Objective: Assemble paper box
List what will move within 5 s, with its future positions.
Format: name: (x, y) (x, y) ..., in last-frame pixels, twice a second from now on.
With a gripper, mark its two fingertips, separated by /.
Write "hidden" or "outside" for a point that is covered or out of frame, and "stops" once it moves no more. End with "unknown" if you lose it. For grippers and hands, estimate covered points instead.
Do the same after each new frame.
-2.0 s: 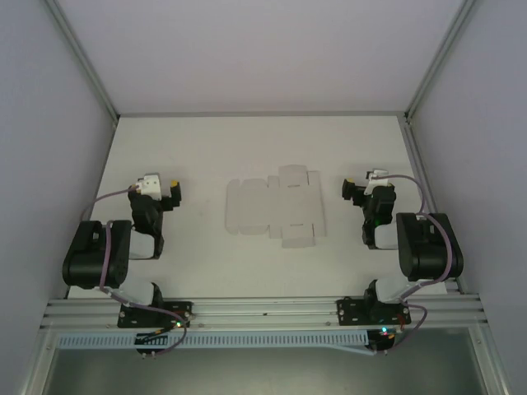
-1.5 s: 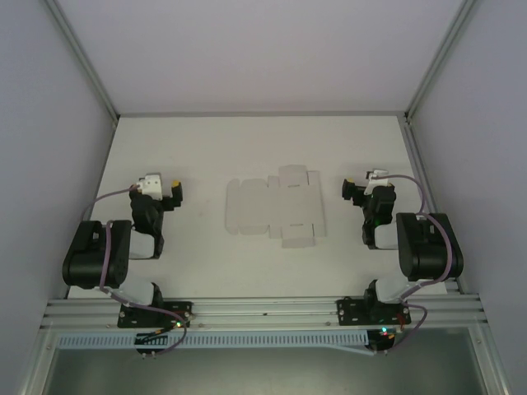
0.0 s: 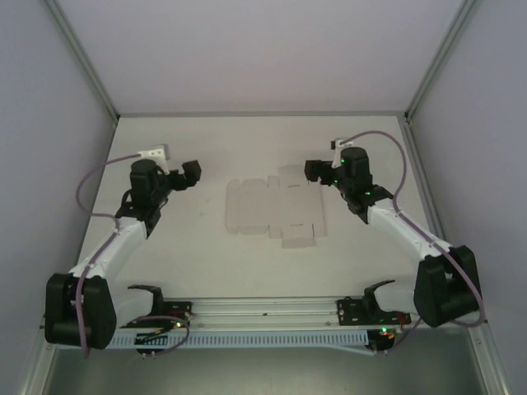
white cardboard box blank: (278, 206) (278, 204) (278, 203) (276, 197) (272, 165) (269, 153) (267, 161) (263, 190) (263, 210) (263, 229) (266, 223)
robot's left gripper: (167, 166)/(194, 160) (208, 192)/(231, 187) (229, 198)/(247, 194) (245, 193)/(246, 192) (235, 163)/(236, 163) (225, 162)/(226, 162) (225, 162)/(225, 162) (186, 179)/(211, 172) (174, 194)/(201, 184) (181, 195)/(208, 187) (192, 189)/(218, 183)
robot's right gripper: (310, 161)/(335, 160) (294, 191)/(312, 192) (294, 192)/(312, 194) (295, 190)/(313, 193) (322, 163)/(340, 165) (315, 164)/(319, 162) (315, 167)/(315, 166) (302, 190)/(302, 190) (295, 196)/(295, 196) (278, 194)/(278, 194) (277, 188)/(277, 188)

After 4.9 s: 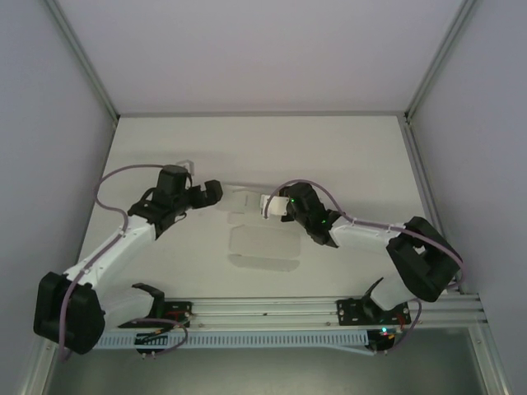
white cardboard box blank: (267, 223) (265, 221) (263, 220) (261, 219) (259, 216) (260, 213) (260, 212) (260, 211) (261, 209) stops
robot's left gripper: (189, 192)/(215, 185) (201, 183)/(227, 180) (215, 189)/(241, 188) (216, 188)/(243, 186) (197, 190)/(224, 186) (174, 209)/(200, 200) (193, 203)/(215, 196) (207, 199)/(224, 196) (231, 199)/(243, 200) (241, 198)/(247, 198) (226, 201)/(247, 199)
robot's right gripper: (277, 190)/(278, 190) (276, 187)/(276, 187) (274, 186)/(274, 186) (276, 186)/(276, 186) (278, 184)/(278, 183) (282, 182)/(283, 182) (282, 182)/(282, 182) (284, 181)/(284, 180) (282, 182)/(282, 182) stops

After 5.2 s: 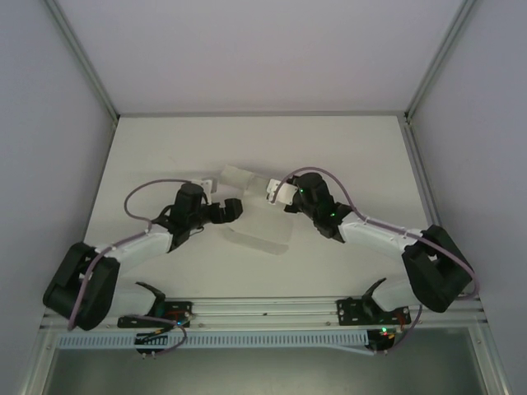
white cardboard box blank: (263, 208) (270, 214) (268, 214) (268, 215) (269, 216) stops
robot's left gripper: (216, 204)/(239, 202) (179, 204)/(204, 195) (171, 199)/(194, 186) (191, 181)/(211, 172) (209, 179)/(225, 173) (227, 187)/(238, 186) (235, 197)/(243, 199) (239, 199)/(248, 202) (244, 195)/(254, 200) (248, 195)/(257, 199) (253, 192)/(253, 193)

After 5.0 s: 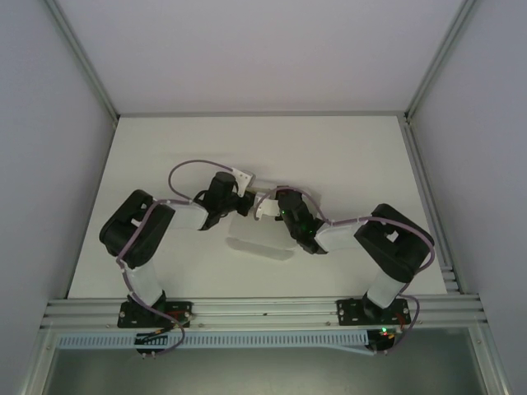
robot's left gripper: (253, 193)/(253, 193) (249, 192)/(252, 193) (240, 194)/(245, 195) (240, 194)/(241, 194) (235, 196)/(252, 200) (243, 200)/(251, 202) (246, 196)/(246, 196) (245, 198)/(245, 198) (245, 199)/(245, 199) (245, 199)/(245, 199) (244, 194)/(244, 194)
robot's right gripper: (277, 187)/(277, 187) (277, 187)/(277, 187) (275, 187)/(275, 187) (273, 187)/(273, 187) (280, 188)/(280, 188) (279, 188)/(279, 188) (273, 194)/(281, 177) (267, 157)/(294, 136) (260, 189)/(282, 172) (261, 188)/(283, 171) (293, 163)/(323, 151)

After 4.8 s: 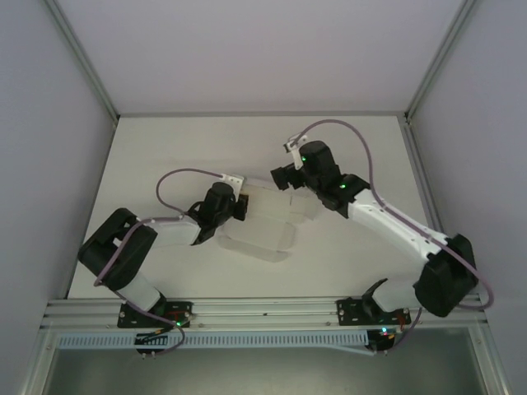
white cardboard box blank: (264, 217) (262, 216) (261, 214) (261, 212) (262, 211) (262, 209) stops
robot's left gripper: (245, 194)/(245, 194) (242, 194)/(242, 194) (241, 193)/(242, 193) (243, 190)/(243, 190) (244, 190)/(244, 190) (241, 188)/(241, 188) (240, 189)/(240, 189) (242, 189)/(242, 189) (242, 188)/(242, 188) stops
robot's right gripper: (278, 167)/(306, 153) (300, 178)/(329, 168) (285, 196)/(309, 182) (266, 198)/(288, 178) (274, 189)/(299, 170) (310, 188)/(342, 182) (305, 189)/(335, 184) (278, 194)/(304, 186) (279, 189)/(305, 182) (304, 210)/(332, 206) (312, 209)/(341, 209)

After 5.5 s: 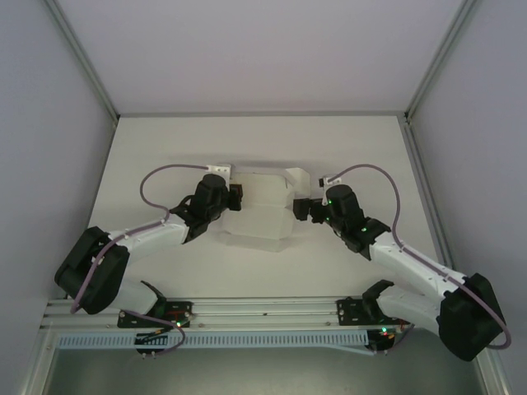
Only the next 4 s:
robot's right gripper: (297, 199)/(324, 196) (284, 197)/(309, 192) (272, 194)/(298, 187) (278, 189)/(306, 182) (311, 192)/(341, 188) (347, 184)/(378, 189) (323, 181)/(346, 183) (297, 191)/(314, 183) (284, 198)/(299, 187)

